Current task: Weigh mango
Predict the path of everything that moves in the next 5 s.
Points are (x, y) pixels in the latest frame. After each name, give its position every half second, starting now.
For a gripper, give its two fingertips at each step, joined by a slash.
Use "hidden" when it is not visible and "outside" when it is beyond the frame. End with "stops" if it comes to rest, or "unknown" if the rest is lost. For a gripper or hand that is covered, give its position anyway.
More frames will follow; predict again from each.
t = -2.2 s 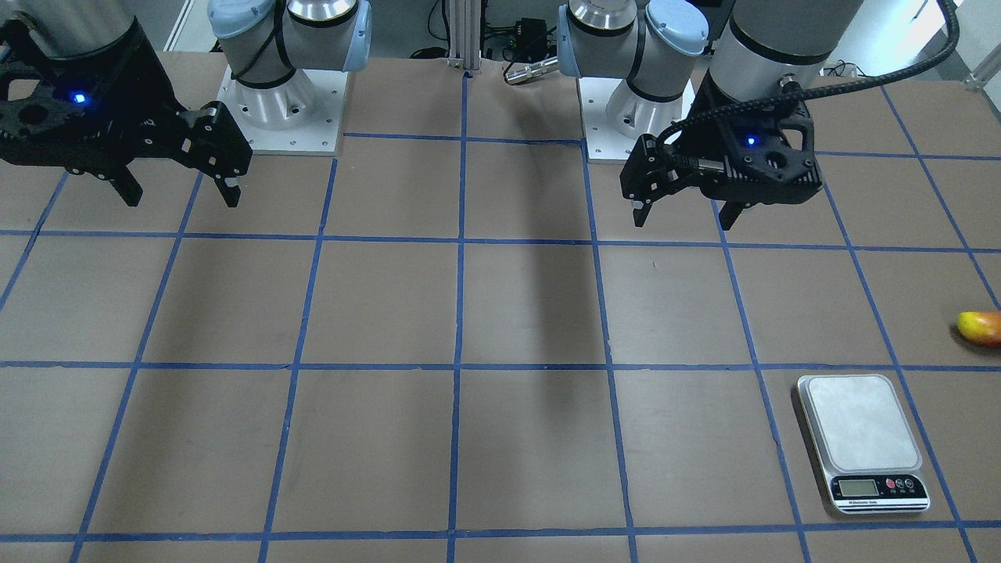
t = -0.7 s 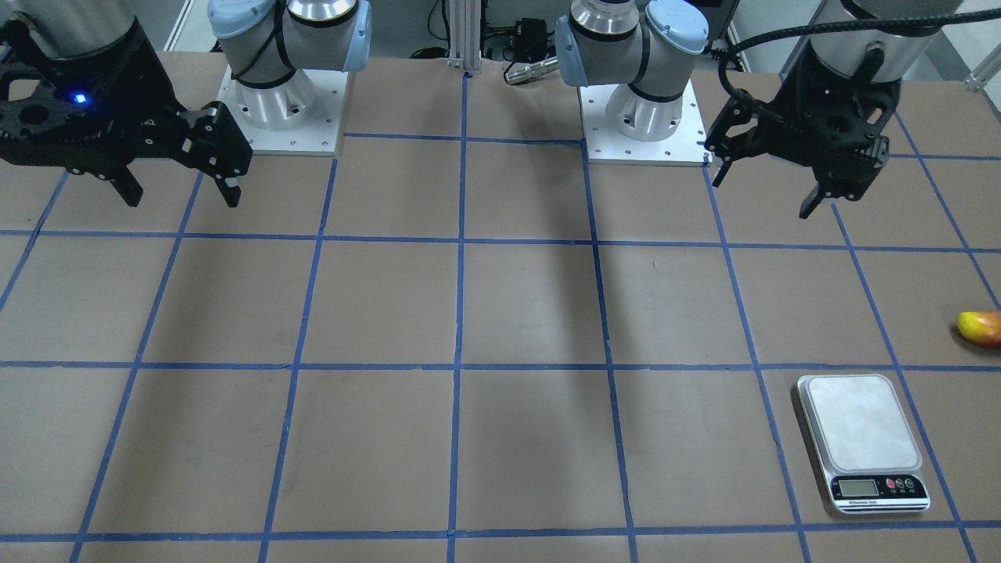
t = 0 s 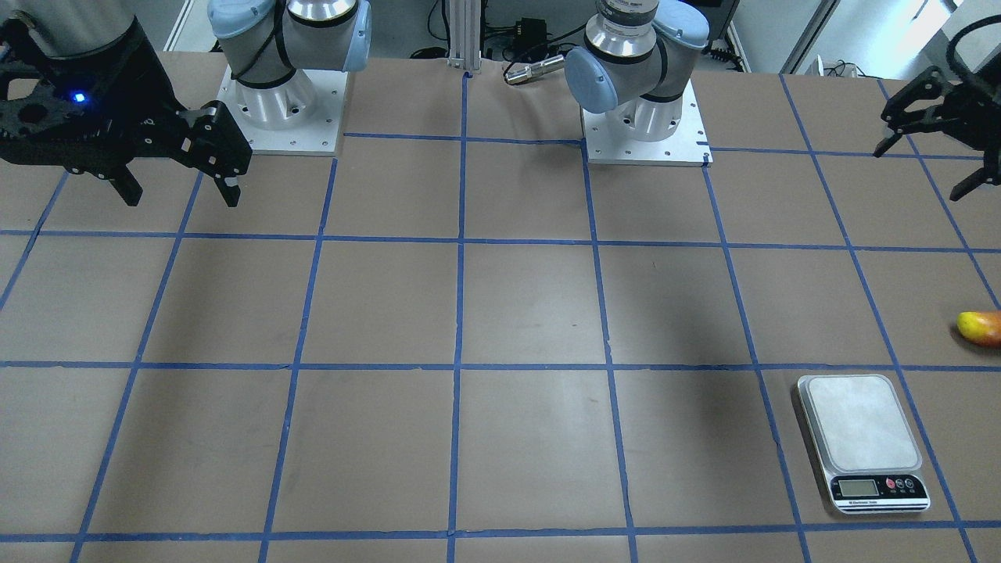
red-yellow mango: (996, 328) (996, 328) (996, 328) (996, 328) (996, 328) (996, 328) (997, 327) (999, 323) (999, 334) (999, 362) (930, 401)
robot's left gripper: (949, 194)/(880, 154) outside/(984, 194) outside outside outside (999, 354)/(986, 310) (990, 356)/(977, 314) (994, 351)/(983, 320) outside outside/(987, 354) (933, 428)/(915, 390)

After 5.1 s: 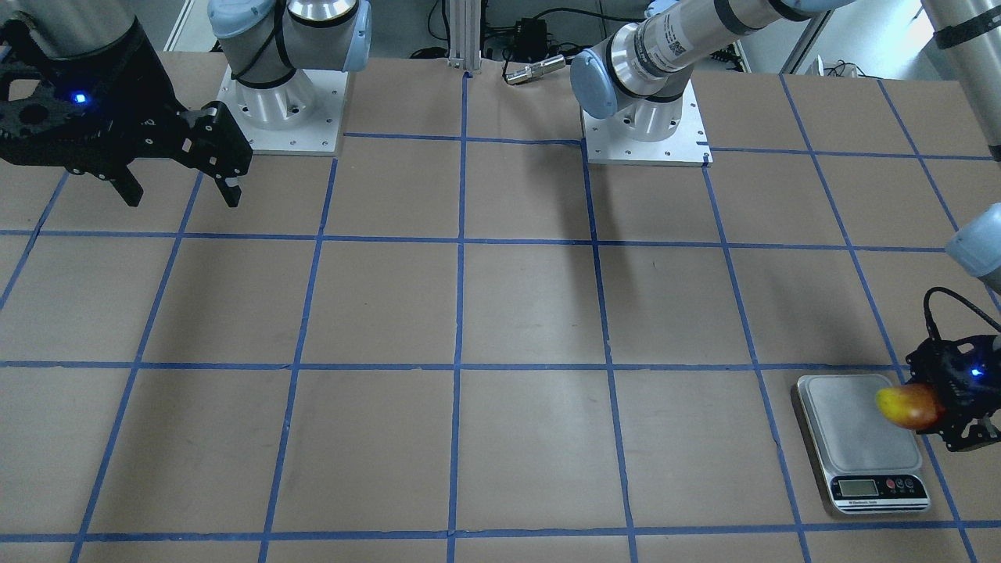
red-yellow mango: (921, 407) (903, 415) (889, 421) (884, 423) stops
robot's left gripper: (924, 430)/(906, 393) (896, 440)/(879, 402) (881, 448)/(864, 410) (880, 455)/(858, 409) (905, 448)/(876, 389) (940, 364)/(901, 303) (954, 244)/(906, 186) (913, 204)/(848, 157) (789, 200)/(718, 167) (710, 190)/(633, 178) (707, 203)/(629, 196)

